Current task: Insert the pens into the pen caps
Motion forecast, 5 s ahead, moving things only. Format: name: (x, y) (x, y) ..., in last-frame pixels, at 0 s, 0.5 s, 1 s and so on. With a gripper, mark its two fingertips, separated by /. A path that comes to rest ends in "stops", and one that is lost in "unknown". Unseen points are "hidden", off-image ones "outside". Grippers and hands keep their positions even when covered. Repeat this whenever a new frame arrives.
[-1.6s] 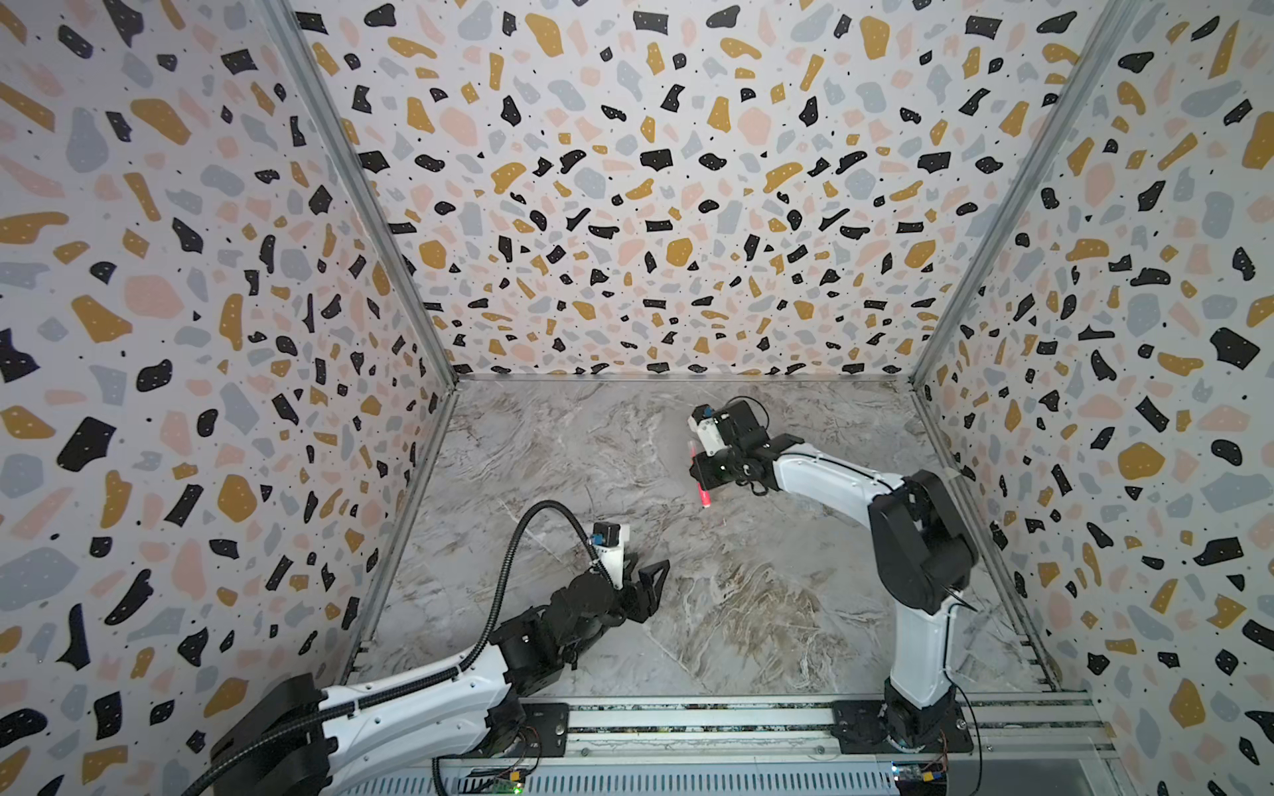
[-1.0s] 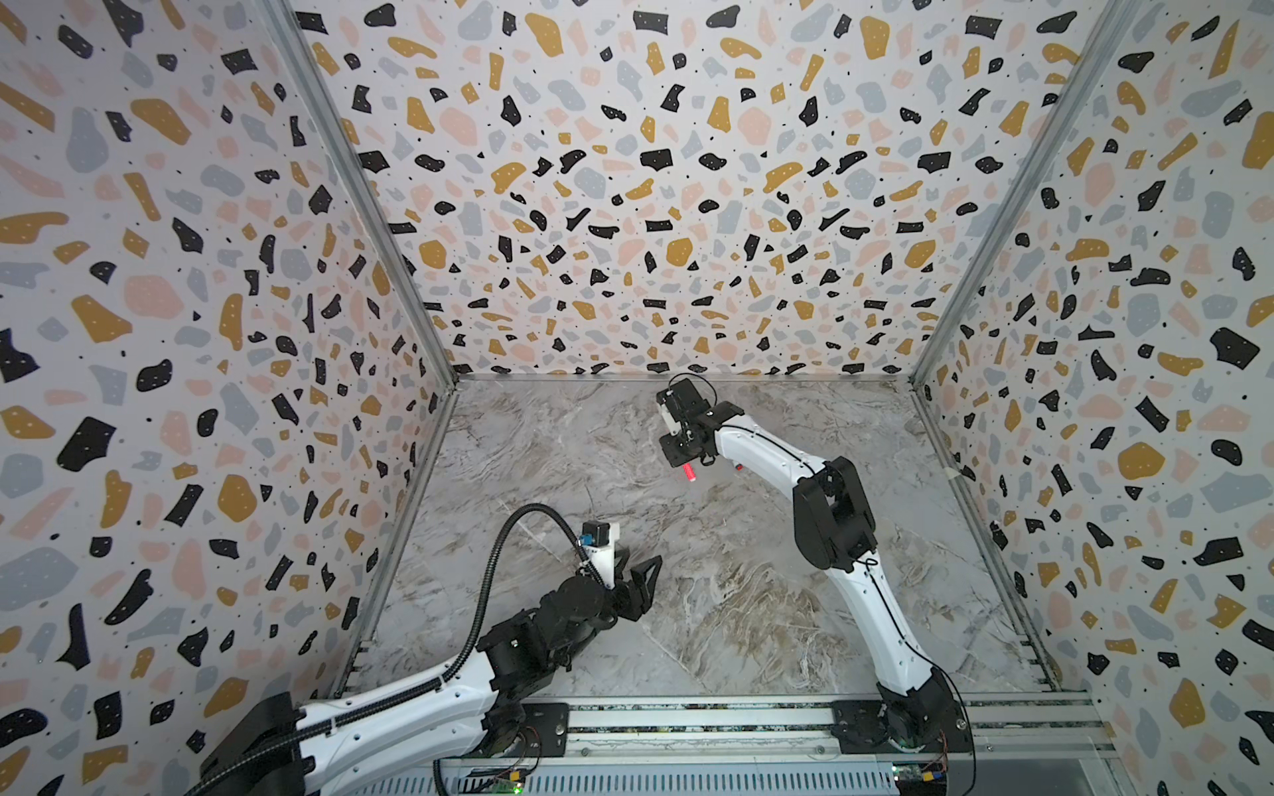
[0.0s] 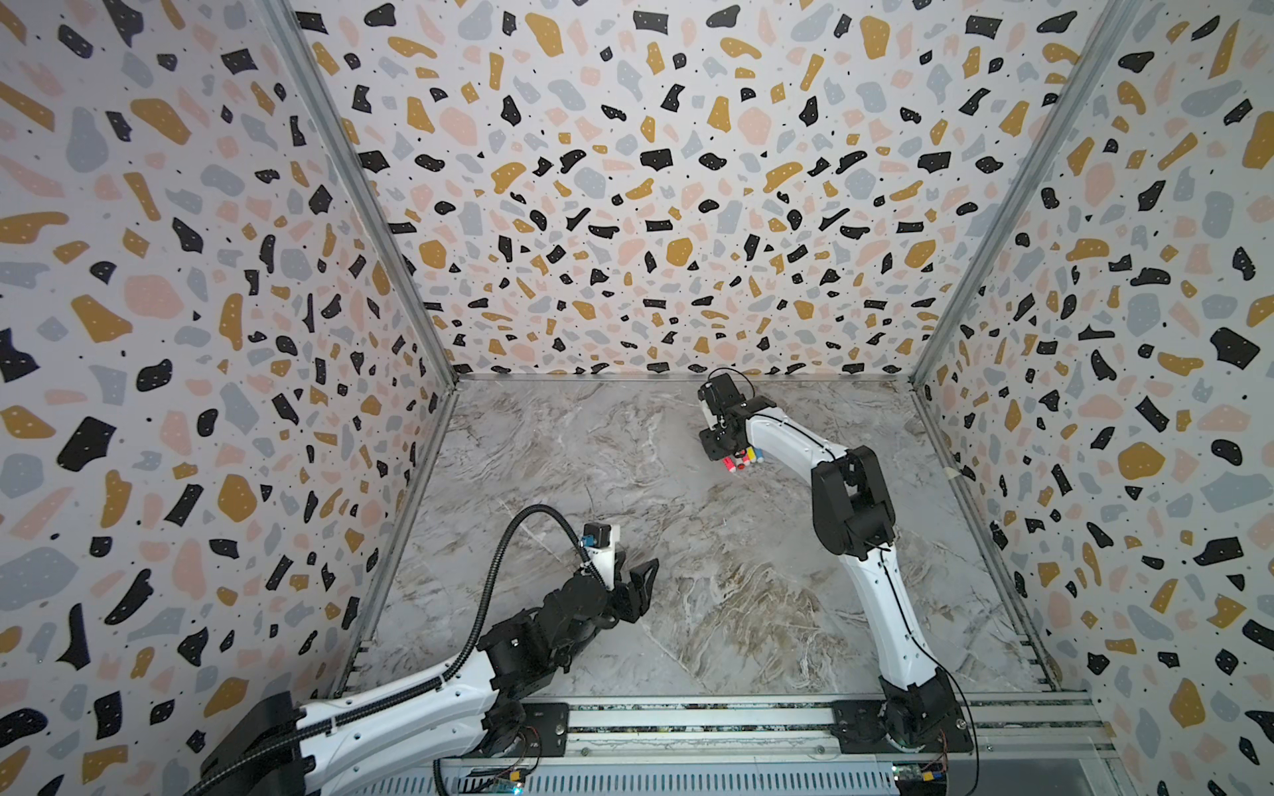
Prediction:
robot's left gripper: (626, 555)/(657, 562) (625, 555)/(655, 562) (625, 554)/(655, 562) (624, 553)/(654, 561) (623, 553)/(653, 560) (617, 550)/(648, 557) (557, 516)/(602, 513) (495, 526)/(557, 508) (469, 551)/(527, 527) (459, 561)/(512, 533) (445, 556)/(493, 523)
robot's right gripper: (714, 446)/(726, 442) (717, 425)/(727, 422) (699, 442)/(708, 439) (701, 442)/(710, 439) (711, 444)/(721, 441) (704, 433)/(717, 428) (759, 440)/(785, 431) (822, 500)/(879, 498) (834, 521)/(890, 527) (839, 532)/(895, 538) (847, 518)/(902, 527)

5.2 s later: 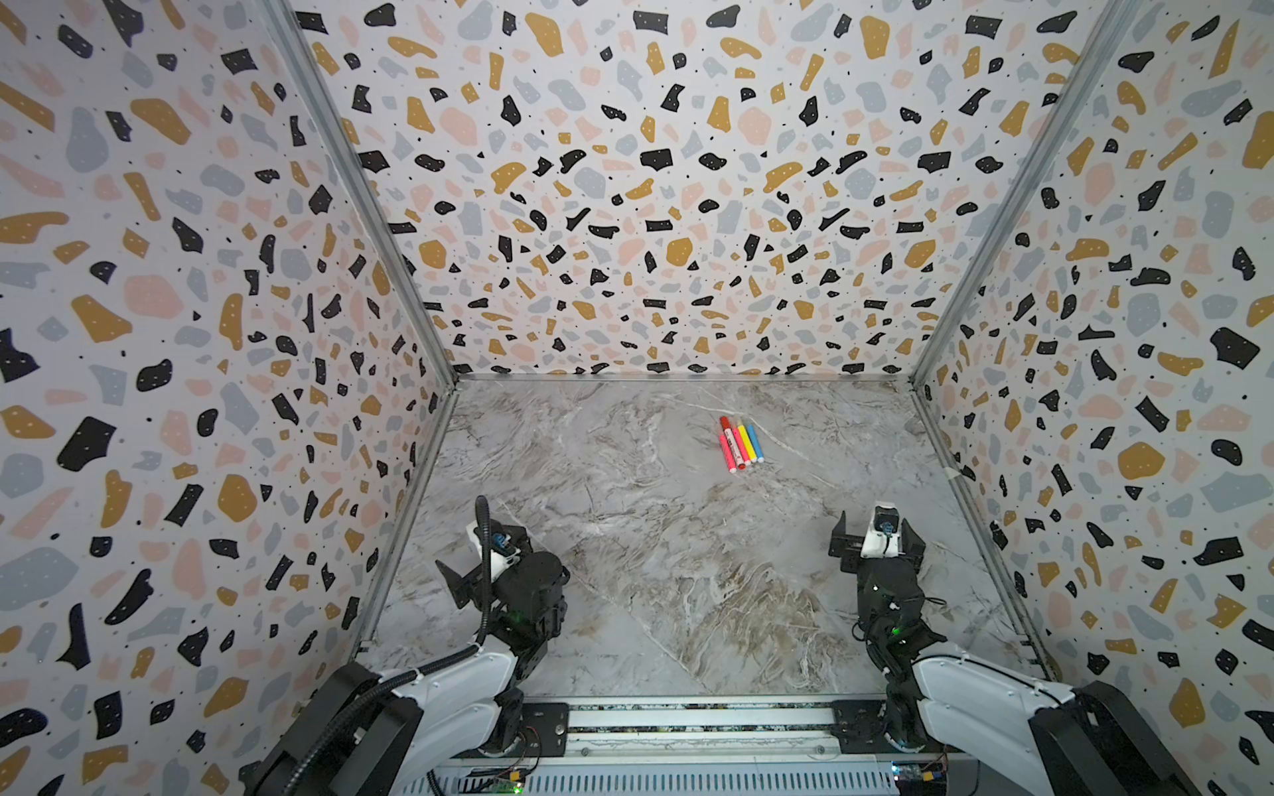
robot's left gripper: (440, 561)/(487, 526) (432, 559)/(480, 520) (444, 540)/(495, 506) (483, 518)/(538, 506) (470, 501)/(523, 486) stops
robot's right gripper: (848, 512)/(903, 522) (857, 489)/(913, 501) (833, 502)/(887, 504) (856, 484)/(909, 491) (845, 485)/(897, 490) stops

